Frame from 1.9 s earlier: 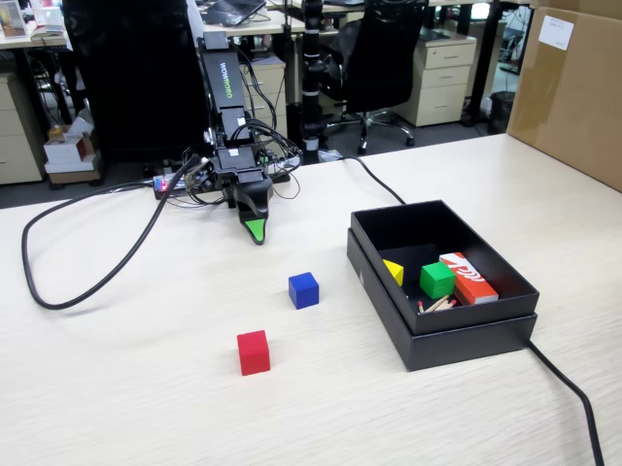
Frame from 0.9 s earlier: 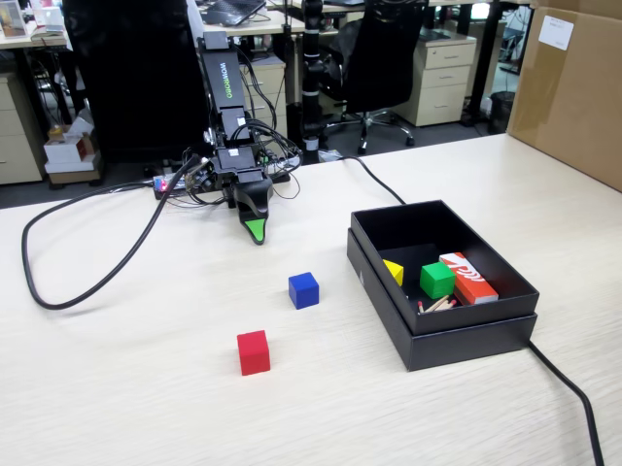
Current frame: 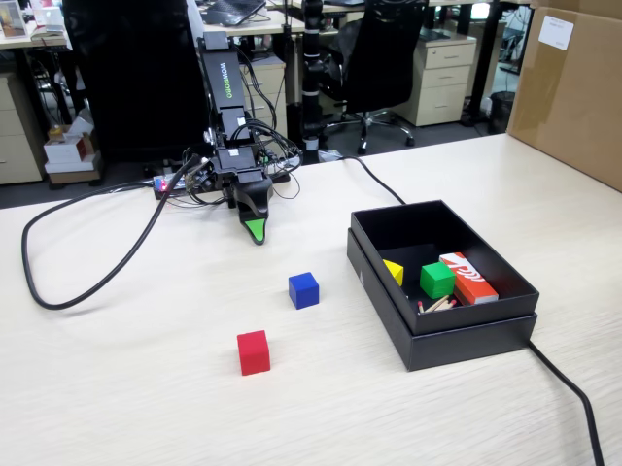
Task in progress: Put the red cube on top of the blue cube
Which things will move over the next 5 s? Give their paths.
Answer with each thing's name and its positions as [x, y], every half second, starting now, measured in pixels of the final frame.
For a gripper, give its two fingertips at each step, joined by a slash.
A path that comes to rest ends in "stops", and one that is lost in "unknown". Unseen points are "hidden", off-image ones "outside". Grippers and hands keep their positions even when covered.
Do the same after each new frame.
red cube: [254, 352] [254, 352] [254, 352] [254, 352] [254, 352] [254, 352] [254, 352] [254, 352] [254, 352] [254, 345] [257, 307]
black robot gripper: [260, 244]/[259, 242] [257, 244]/[256, 242] [257, 214]/[254, 226] [261, 239]/[259, 239] [255, 289]/[255, 280] [249, 338]/[251, 321] [249, 363]/[250, 342] [255, 368]/[252, 345] [257, 369]/[253, 348] [256, 361]/[253, 342] [259, 321]/[256, 305]

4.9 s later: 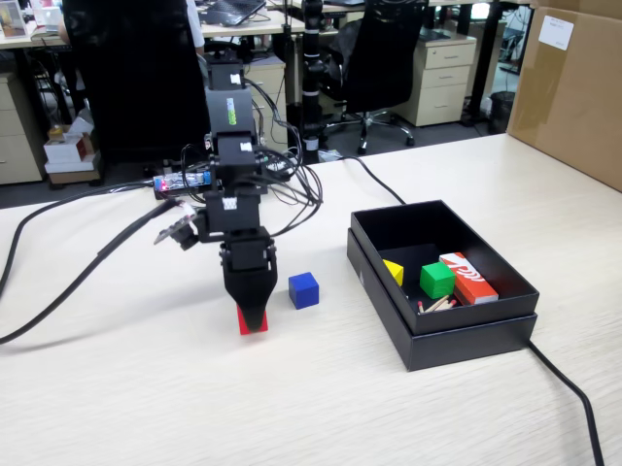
red cube: [252, 315] [279, 275] [301, 247] [301, 262] [299, 264] stops
black robot gripper: [254, 329]/[251, 313] [283, 289]/[278, 274] [306, 260]/[299, 247] [306, 273]/[299, 260] [305, 275]/[298, 262] [308, 277]/[299, 263] [311, 279]/[300, 263] [307, 272]/[295, 258] [293, 252]/[281, 245] [278, 233]/[267, 232] [271, 229]/[263, 230]

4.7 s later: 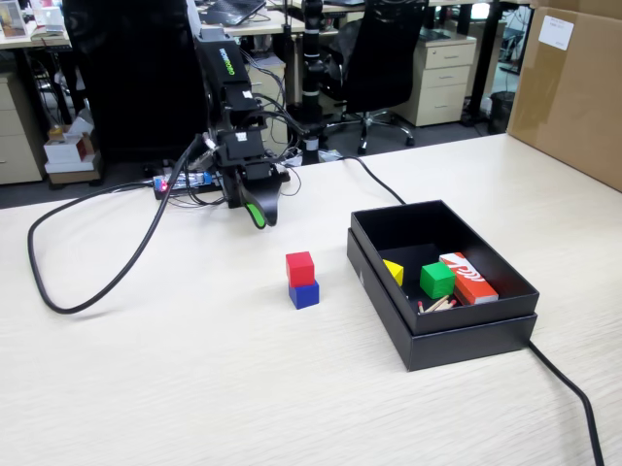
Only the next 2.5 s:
black robot gripper: [272, 225]/[261, 227] [271, 231]/[264, 232] [269, 237]/[266, 236] stops

